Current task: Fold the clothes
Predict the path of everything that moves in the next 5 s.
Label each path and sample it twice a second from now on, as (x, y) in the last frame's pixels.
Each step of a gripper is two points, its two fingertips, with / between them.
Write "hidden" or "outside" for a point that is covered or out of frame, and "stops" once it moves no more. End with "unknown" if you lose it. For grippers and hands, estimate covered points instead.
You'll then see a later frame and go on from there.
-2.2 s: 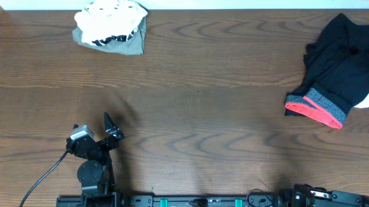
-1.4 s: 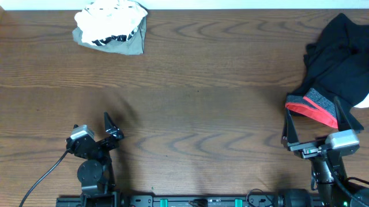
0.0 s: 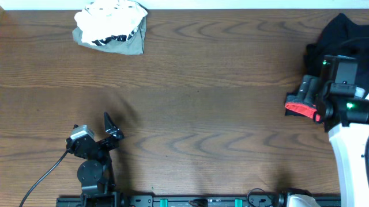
robot's right gripper: (313, 85)/(349, 95) (316, 85)/(352, 85) (328, 114)/(355, 93) (323, 123)/(345, 101) (314, 125)/(334, 105) (311, 123)/(330, 103) (314, 120)/(335, 101) (316, 117)/(334, 101) (310, 114)/(330, 94) (314, 109)/(335, 90) (312, 107)/(334, 89)

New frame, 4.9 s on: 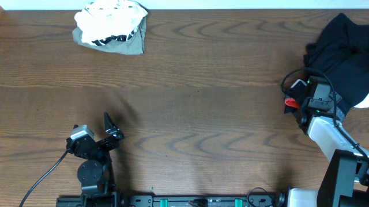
robot's right gripper: (311, 111)/(333, 92) (314, 106)/(337, 88) (311, 110)/(334, 92) (309, 110)/(332, 92) (315, 109)/(340, 93) (318, 102)/(346, 89) (311, 109)/(336, 97) (313, 105)/(331, 96) (319, 101)/(325, 99) (333, 87)/(333, 86) (325, 88)/(328, 87)

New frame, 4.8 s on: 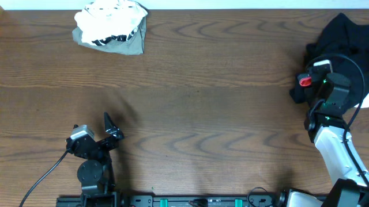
black leggings with coral waistband: (338, 65) (337, 67) (337, 67) (330, 66) (318, 61) (299, 61) (278, 66) (253, 72) (236, 76) (223, 81) (223, 81)
robot's right gripper: (327, 83)/(331, 83) (326, 89)/(326, 89) (321, 86)/(321, 86) (283, 74)/(283, 74) (256, 64)/(256, 64) (222, 68)/(222, 68) (193, 83)/(193, 83) (164, 94)/(164, 94) (152, 98)/(152, 98) (135, 101)/(146, 96) (139, 112)/(155, 101)

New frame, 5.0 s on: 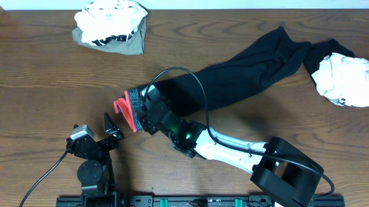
robot's left gripper: (78, 126)/(106, 114) (78, 126)/(106, 114) (78, 126)/(106, 114) (78, 126)/(106, 114) (78, 126)/(106, 114) (92, 121)/(118, 113) (140, 124)/(156, 130) (121, 141)/(145, 139) (119, 142)/(142, 132) (126, 138)/(147, 124) (125, 130)/(145, 113)
robot's right gripper: (139, 112)/(155, 101) (139, 129)/(153, 111) (140, 135)/(153, 111) (186, 98)/(210, 86) (212, 86)/(240, 81) (217, 106)/(246, 101) (218, 108)/(247, 105) stops

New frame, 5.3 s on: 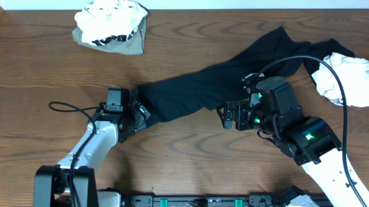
black leggings with coral waistband: (223, 81) (222, 83) (220, 86) (206, 96) (198, 101) (196, 103) (195, 103) (195, 103) (195, 103) (196, 103) (197, 101)
robot's left gripper: (127, 130)/(145, 112) (130, 125)/(142, 113) (136, 133)/(136, 132) (120, 145)/(121, 144) (112, 151)/(114, 150) (110, 150)/(111, 149) (107, 148)/(109, 147) stops
robot's right gripper: (218, 108)/(247, 106) (218, 108)/(247, 106) (218, 109)/(247, 107) (225, 103)/(255, 105) (232, 79)/(259, 86) (232, 73)/(250, 81) (234, 67)/(250, 77) (240, 60)/(254, 72) (244, 67)/(254, 77) (261, 72)/(261, 72) (275, 59)/(275, 59)

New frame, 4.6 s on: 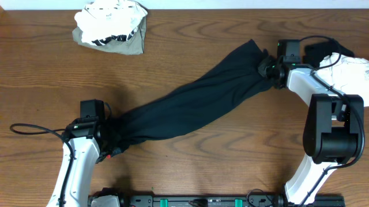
black leggings with coral waistband: (196, 103) (197, 100) (197, 98) (197, 99) (195, 100) (193, 100) (192, 101) (190, 100) (187, 100) (183, 101) (179, 103)
robot's left gripper: (105, 148)/(107, 146) (106, 145)/(108, 143) (106, 145)/(110, 141) (98, 150)/(109, 141) (88, 147)/(109, 129) (111, 143)/(130, 128) (117, 142)/(133, 129) (120, 132)/(128, 126) (113, 130)/(119, 126) (95, 135)/(101, 130) (92, 137)/(97, 131)
robot's right gripper: (263, 70)/(263, 70) (279, 55)/(279, 55) (276, 47)/(277, 48) (272, 48)/(285, 59) (254, 52)/(270, 61) (235, 61)/(248, 69) (236, 61)/(242, 65) (238, 57)/(238, 57) (243, 57)/(243, 57) (243, 63)/(243, 63) (198, 83)/(198, 83)

